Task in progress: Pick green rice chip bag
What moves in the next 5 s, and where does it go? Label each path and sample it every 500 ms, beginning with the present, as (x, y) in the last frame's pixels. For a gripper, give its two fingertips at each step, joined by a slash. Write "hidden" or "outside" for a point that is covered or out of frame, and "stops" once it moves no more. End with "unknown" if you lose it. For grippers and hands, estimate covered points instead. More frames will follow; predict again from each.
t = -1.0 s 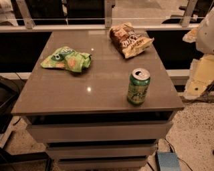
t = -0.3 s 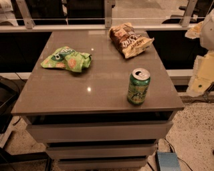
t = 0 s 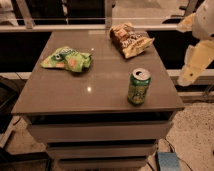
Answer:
green rice chip bag: (67, 59) (67, 59) (67, 59) (67, 59) (67, 59) (67, 59) (67, 59) (66, 59) (65, 58) (65, 55) (64, 49)
robot gripper: (182, 84)/(177, 29) (150, 81)/(148, 31) (119, 88)/(122, 42) (109, 88)/(114, 43) (99, 85)/(106, 43) (90, 80)/(98, 42) (81, 75)/(91, 40) (74, 73)/(83, 47) (71, 68)/(76, 55) (71, 65)/(74, 55) (71, 58)/(74, 48)

